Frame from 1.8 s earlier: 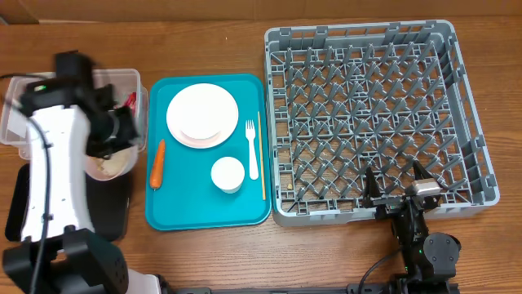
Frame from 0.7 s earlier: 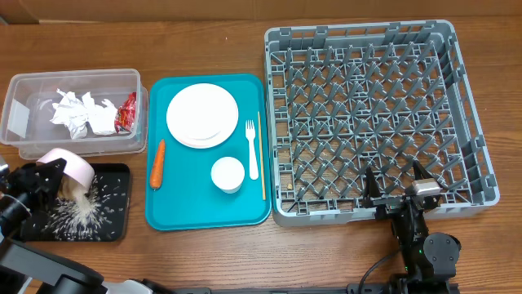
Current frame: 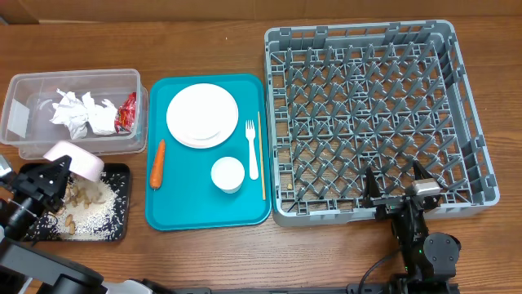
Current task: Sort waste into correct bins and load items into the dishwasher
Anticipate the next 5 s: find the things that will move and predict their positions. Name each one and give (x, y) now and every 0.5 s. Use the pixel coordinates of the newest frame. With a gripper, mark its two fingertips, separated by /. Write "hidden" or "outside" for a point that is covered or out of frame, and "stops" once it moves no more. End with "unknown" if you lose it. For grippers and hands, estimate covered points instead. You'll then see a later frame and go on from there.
pink bowl: (74, 161) (68, 167) (71, 162) (114, 163) (157, 165) (183, 171) (190, 174) (194, 174) (197, 175) stops
white cup: (228, 175) (228, 175) (228, 175) (228, 175) (228, 175) (228, 175) (231, 175) (235, 175) (240, 176) stops
robot's left gripper: (70, 158)/(70, 158) (64, 165)/(64, 165) (71, 160)/(71, 160) (122, 144)/(122, 144) (173, 155)/(173, 155) (203, 168)/(203, 168) (211, 171)/(211, 171) (206, 173)/(216, 172) (176, 142)/(190, 139) (147, 151)/(159, 148) (148, 160)/(159, 158)

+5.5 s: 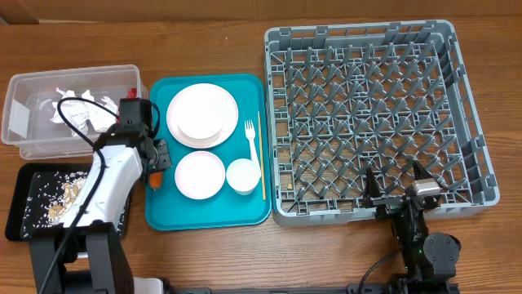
orange carrot: (157, 164) (157, 164) (161, 164) (165, 164) (166, 163) (161, 164) (149, 154) (104, 166) (77, 177) (72, 182) (81, 177)
robot's left gripper: (145, 165)/(156, 162) (150, 169)/(161, 166) (154, 170)/(167, 168) (158, 171)/(170, 168) (162, 172)/(170, 170) (156, 171)/(165, 169) (155, 163)/(164, 161) (120, 166)/(128, 160) (76, 186)/(81, 176) (76, 188)/(77, 179) (93, 185)/(93, 177)

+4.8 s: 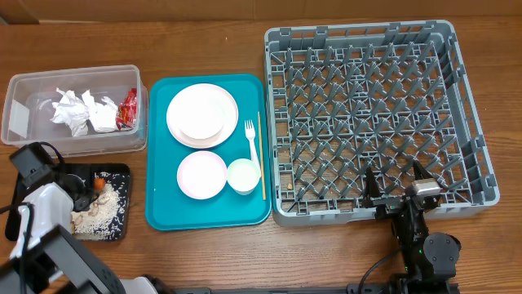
orange carrot: (77, 179) (87, 175) stops
robot's left gripper: (89, 188)/(89, 179) (94, 189)/(93, 168) (73, 174)/(75, 144) (119, 139)/(127, 126) (173, 145)/(190, 139) (173, 168)/(193, 161) (173, 170)/(194, 164) (176, 166)/(195, 161) (200, 162)/(212, 159) (225, 167)/(232, 167) (223, 168)/(232, 168)
robot's right gripper: (369, 168)/(413, 161) (369, 168)/(413, 161) (369, 167)/(413, 161) (369, 168)/(413, 161) (369, 168)/(413, 161) (369, 168)/(413, 161) (368, 167)/(411, 162) (372, 169)/(411, 164) (372, 156)/(411, 159) (365, 166)/(404, 172) (365, 166)/(403, 173)

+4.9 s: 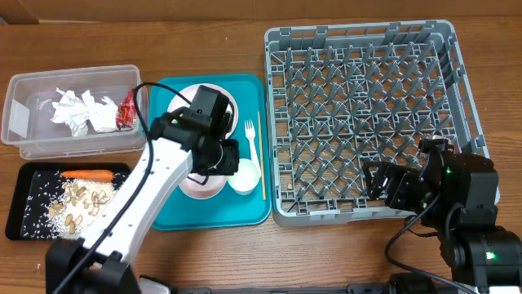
white cup: (243, 176) (241, 175) (229, 137) (259, 131) (284, 141) (305, 153) (311, 155) stops
robot's left gripper: (222, 166)/(232, 166) (227, 176)/(227, 176) (211, 140)/(212, 140) (247, 127)/(247, 127) (281, 134)/(281, 135) (299, 145)/(299, 145) stops
robot's right gripper: (365, 166)/(403, 173) (365, 169)/(404, 176) (349, 171)/(383, 167) (322, 185)/(329, 162) (326, 185)/(319, 154) (326, 184)/(319, 150) (323, 182)/(315, 149) (316, 180)/(310, 151) (316, 174)/(309, 143) stops

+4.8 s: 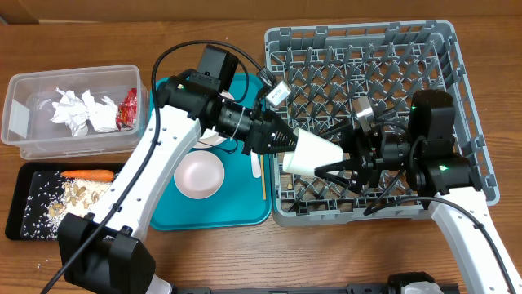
white cup: (312, 153) (312, 153) (312, 151) (309, 148) (307, 139) (312, 121) (343, 90) (368, 89) (377, 111) (366, 120) (364, 122)
robot's left gripper: (303, 144)/(303, 144) (303, 143)/(303, 143) (303, 142)/(303, 143) (301, 145)/(302, 145) (297, 141)/(299, 143) (248, 116)/(251, 117) (236, 123)/(240, 124) (223, 125)/(227, 125) stops
robot's right gripper: (316, 173)/(310, 143) (315, 175)/(308, 143) (311, 170)/(307, 146) (307, 164)/(304, 140) (304, 156)/(303, 133) (303, 131)/(310, 115) (336, 96)/(358, 94) (355, 98)/(381, 100) (362, 110)/(388, 112) (355, 122)/(380, 123) (353, 122)/(377, 122)

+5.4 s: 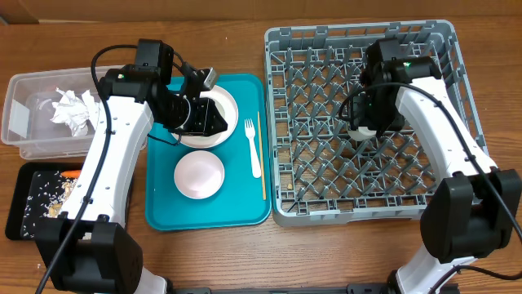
pink bowl: (199, 175) (199, 175) (199, 175) (199, 175) (196, 174) (195, 174) (194, 174) (194, 174) (195, 166) (197, 147) (224, 141)
robot's left gripper: (222, 127)/(226, 127) (220, 126)/(225, 126) (169, 138)/(185, 135) (169, 173)/(188, 170) (176, 178)/(191, 175) (183, 183)/(183, 183) (167, 165)/(180, 162) (158, 176)/(183, 171) (176, 185)/(177, 185) (173, 154)/(173, 154) (217, 139)/(217, 139)
robot's right gripper: (351, 126)/(380, 125) (346, 128)/(386, 127) (338, 114)/(378, 118) (335, 114)/(375, 118) (335, 114)/(375, 118) (335, 114)/(375, 118) (336, 116)/(377, 120) (337, 116)/(377, 120) (337, 116)/(377, 120) (334, 118)/(374, 121) (296, 124)/(328, 120)

